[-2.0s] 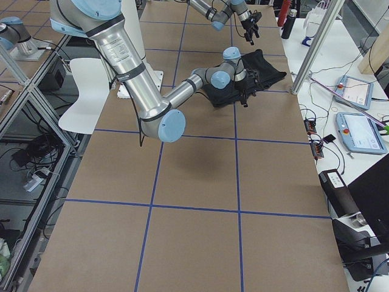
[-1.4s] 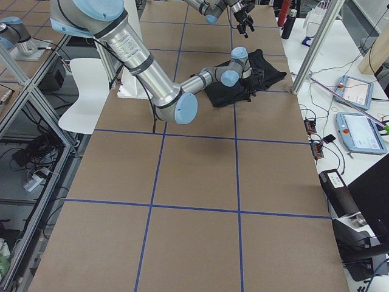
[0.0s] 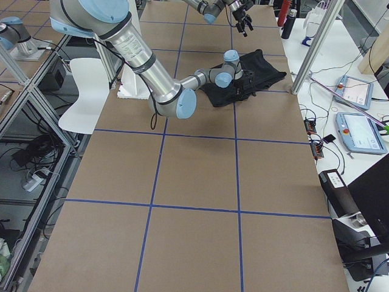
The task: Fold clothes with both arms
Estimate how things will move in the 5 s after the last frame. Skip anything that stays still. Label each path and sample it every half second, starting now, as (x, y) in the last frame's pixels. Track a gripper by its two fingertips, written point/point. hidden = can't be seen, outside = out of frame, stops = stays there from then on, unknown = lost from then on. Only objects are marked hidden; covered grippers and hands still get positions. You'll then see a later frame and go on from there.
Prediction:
black garment: (243, 78) (243, 78) (236, 79) (228, 80) (223, 82) (220, 84) stops
robot's left gripper: (252, 31)/(246, 37) (252, 31)/(246, 37) (251, 31)/(246, 37) (251, 33)/(245, 39) (248, 36)/(242, 41) (247, 37)/(242, 42) (246, 38)/(241, 43) (246, 39)/(241, 44) stops
robot's right gripper: (242, 93)/(241, 100) (241, 96)/(241, 97) (237, 95)/(237, 95) (218, 87)/(218, 88) (201, 83)/(201, 83) (204, 93)/(204, 93) (204, 97)/(204, 99) (206, 84)/(205, 94) (192, 86)/(192, 95) (182, 92)/(184, 99) (178, 99)/(181, 103)

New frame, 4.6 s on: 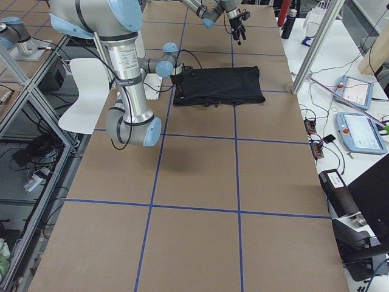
robot's right gripper: (181, 95)/(183, 100) (178, 99)/(180, 104) (178, 100)/(178, 102) (179, 100)/(179, 100) (179, 102)/(179, 102) (170, 104)/(170, 104) (172, 101)/(171, 104) (186, 94)/(186, 102) (191, 97)/(192, 105) (192, 100)/(193, 108) (197, 105)/(198, 112)

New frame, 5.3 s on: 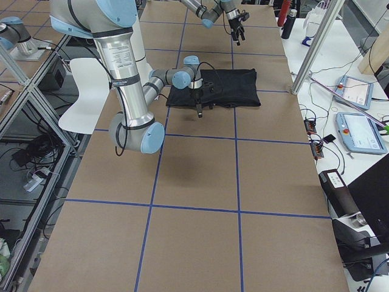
black garment: (213, 88) (213, 88) (213, 88) (213, 88) (215, 90) (217, 93) stops
robot's left gripper: (243, 41)/(239, 46) (243, 41)/(239, 46) (243, 41)/(238, 46) (243, 42)/(238, 47) (242, 42)/(238, 47) (242, 43)/(237, 48) (242, 43)/(237, 48) (240, 43)/(237, 47) (224, 54)/(222, 58) (201, 64)/(200, 67) (187, 67)/(186, 71)
robot's right gripper: (199, 109)/(200, 117) (206, 104)/(208, 112) (222, 96)/(222, 103) (230, 98)/(231, 105) (232, 105)/(233, 112) (237, 110)/(239, 117) (235, 117)/(237, 125) (233, 110)/(235, 119) (218, 93)/(218, 104) (201, 89)/(200, 101) (195, 90)/(194, 101)

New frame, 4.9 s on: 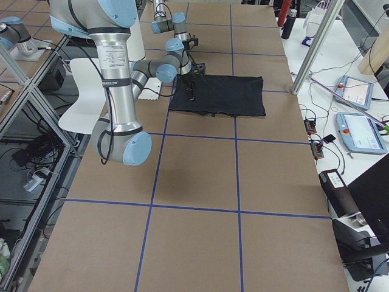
robot's left gripper: (189, 66)/(188, 70) (182, 70)/(182, 73) (182, 72)/(181, 74) stops
robot's right gripper: (195, 90)/(194, 101) (196, 90)/(194, 101) (196, 89)/(194, 101) (196, 89)/(194, 100) (196, 88)/(194, 100) (196, 88)/(194, 100) (196, 88)/(194, 99) (195, 89)/(194, 100) (191, 91)/(187, 101) (185, 94)/(180, 105) (184, 97)/(179, 107)

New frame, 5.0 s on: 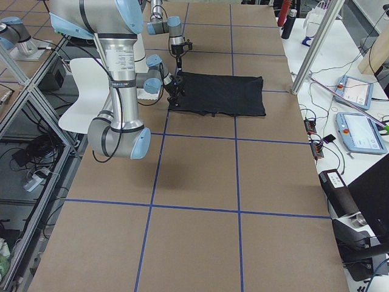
black garment: (218, 95) (218, 95) (219, 94) (219, 94) (219, 94) (214, 92) (206, 90) (199, 87) (204, 88) (208, 89) (211, 90)
robot's left gripper: (181, 74)/(181, 74) (181, 74)/(181, 74) (180, 74)/(180, 74) (180, 74)/(180, 74) (180, 73)/(180, 73) (180, 68)/(180, 68) (174, 55)/(174, 55) (176, 51)/(176, 51) (195, 53)/(195, 53) (210, 55)/(210, 55) (221, 59)/(221, 59)
robot's right gripper: (184, 97)/(179, 107) (183, 99)/(178, 108) (183, 101)/(179, 108) (183, 101)/(182, 104) (184, 102)/(184, 102) (187, 97)/(187, 97) (175, 83)/(175, 84) (171, 76)/(171, 76) (187, 78)/(187, 79) (200, 80)/(200, 80) (209, 87)/(209, 87)

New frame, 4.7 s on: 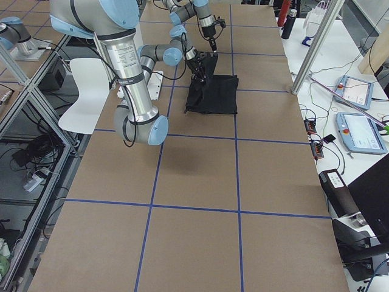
black garment: (210, 89) (212, 90) (215, 91) (217, 92) (219, 93) stops
robot's left gripper: (216, 57)/(216, 57) (224, 63)/(224, 63) (230, 69)/(230, 69) (232, 72)/(232, 72) (232, 72)/(232, 72) (233, 71)/(233, 72) (234, 71)/(234, 71) (234, 60)/(234, 65) (235, 47)/(233, 53) stops
robot's right gripper: (205, 83)/(205, 84) (212, 89)/(212, 89) (220, 91)/(220, 91) (225, 96)/(225, 97) (227, 97)/(227, 98) (228, 98)/(228, 98) (230, 99)/(229, 99) (232, 91)/(229, 98) (224, 81)/(221, 91) (214, 84)/(213, 89) (222, 89)/(222, 89)

